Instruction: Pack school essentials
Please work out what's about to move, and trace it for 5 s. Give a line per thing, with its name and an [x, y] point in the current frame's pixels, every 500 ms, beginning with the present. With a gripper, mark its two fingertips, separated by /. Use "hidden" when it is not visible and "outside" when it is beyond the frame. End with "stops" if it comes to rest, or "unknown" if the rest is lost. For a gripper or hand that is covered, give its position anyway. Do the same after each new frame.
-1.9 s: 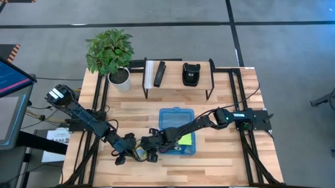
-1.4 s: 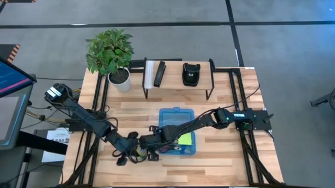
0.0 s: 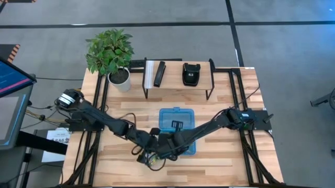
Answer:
yellow crayon box: [151, 157] [150, 157] [148, 156] [148, 156] [150, 158] [152, 160] [154, 159] [156, 158] [157, 156] stops
robot's left gripper: [161, 151]/[161, 151] [146, 151]/[146, 151] [139, 147]/[139, 147] [140, 153]/[140, 153] [141, 158]/[141, 158] [146, 162]/[146, 162] [152, 163]/[152, 163] [155, 158]/[155, 158] [157, 157]/[157, 157] [158, 156]/[158, 156] [142, 151]/[142, 151]
robot's right gripper: [171, 136]/[171, 136] [168, 146]/[168, 146] [161, 164]/[161, 164] [158, 166]/[158, 161] [160, 163]/[160, 157] [160, 163]/[161, 156] [160, 162]/[160, 156] [163, 161]/[164, 155] [166, 162]/[167, 155] [169, 159]/[170, 153] [170, 157]/[172, 150]

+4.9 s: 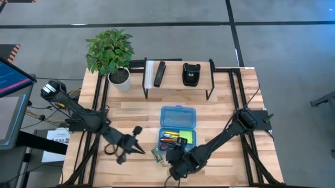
robot's left gripper: [145, 153]/[145, 153] [138, 150]/[138, 150] [144, 148]/[141, 155] [151, 145]/[148, 153] [151, 145]/[148, 153] [151, 145]/[148, 152] [151, 145]/[147, 153] [159, 152]/[152, 160] [162, 149]/[155, 157] [160, 150]/[154, 156] [156, 152]/[154, 154]
robot's right gripper: [170, 157]/[171, 150] [172, 156]/[174, 150] [170, 159]/[171, 152] [166, 167]/[167, 162] [171, 163]/[171, 158] [170, 160]/[170, 154] [168, 159]/[169, 149] [171, 156]/[173, 146] [173, 154]/[174, 144] stops

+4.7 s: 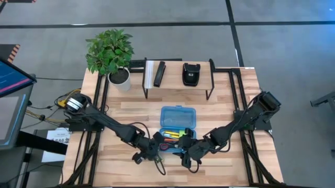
yellow crayon box: [158, 155] [159, 158] [162, 158] [170, 150] [171, 145] [171, 143] [175, 144] stops
robot's left gripper: [158, 151]/[153, 155] [156, 153]/[155, 154] [161, 152]/[159, 153] [169, 146]/[168, 147] [172, 141]/[171, 142] [172, 139]/[170, 140] [173, 136]/[170, 140] [171, 134]/[167, 138] [151, 139]/[150, 141] [138, 141]/[137, 142] [138, 140]/[137, 142]
robot's right gripper: [173, 154]/[174, 144] [173, 153]/[175, 143] [177, 152]/[179, 142] [179, 154]/[180, 143] [179, 151]/[180, 141] [177, 148]/[179, 138] [177, 148]/[179, 138] [179, 148]/[180, 137] [183, 142]/[181, 133] [183, 142]/[179, 133] [180, 145]/[175, 136]

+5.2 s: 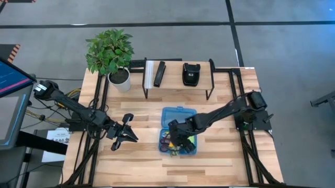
robot's left gripper: [138, 140]/[137, 142] [138, 140]/[137, 142] [140, 141]/[139, 143] [142, 142]/[141, 143] [150, 147]/[149, 148] [162, 150]/[161, 152] [161, 149]/[160, 151] [161, 149]/[160, 151] [160, 149]/[160, 150] [161, 144]/[161, 145] [164, 139]/[164, 140]
robot's right gripper: [178, 146]/[173, 139] [175, 145]/[172, 138] [179, 149]/[174, 140] [177, 146]/[173, 136] [177, 145]/[173, 135] [180, 147]/[177, 137] [182, 139]/[180, 134] [181, 137]/[180, 137] [177, 137]/[177, 137] [179, 138]/[179, 138] [184, 139]/[184, 139]

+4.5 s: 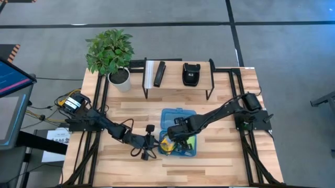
blue plastic pencil case: [178, 132] [178, 132] [177, 132] [177, 133] [176, 133] [175, 134] [175, 138] [174, 143] [173, 145] stops
robot's left gripper: [161, 144]/[161, 145] [164, 139]/[164, 140] [152, 130]/[152, 132] [152, 123]/[152, 124] [160, 120]/[160, 121] [161, 120]/[161, 121] [162, 119]/[162, 120] [162, 126]/[162, 127] [157, 139]/[157, 140] [155, 146]/[154, 147] [154, 152]/[154, 153]
robot's right gripper: [179, 138]/[179, 138] [184, 139]/[184, 139] [188, 128]/[188, 128] [196, 122]/[196, 122] [195, 122]/[195, 122] [192, 121]/[192, 121] [191, 122]/[191, 121] [188, 128]/[188, 128] [187, 130]/[187, 130] [181, 141]/[181, 141] [174, 156]/[174, 156]

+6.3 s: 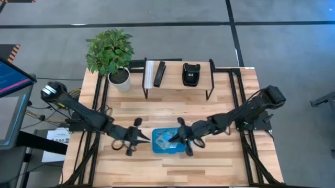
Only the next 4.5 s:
robot's left gripper: [150, 140]/[150, 142] [134, 127]/[133, 128] [124, 115]/[124, 116] [127, 116]/[127, 116] [128, 120]/[128, 120] [126, 126]/[126, 126] [128, 125]/[128, 125] stops
robot's right gripper: [169, 143]/[169, 143] [184, 124]/[184, 124] [200, 105]/[200, 105] [209, 101]/[209, 101] [211, 102]/[211, 102] [209, 105]/[209, 104] stops

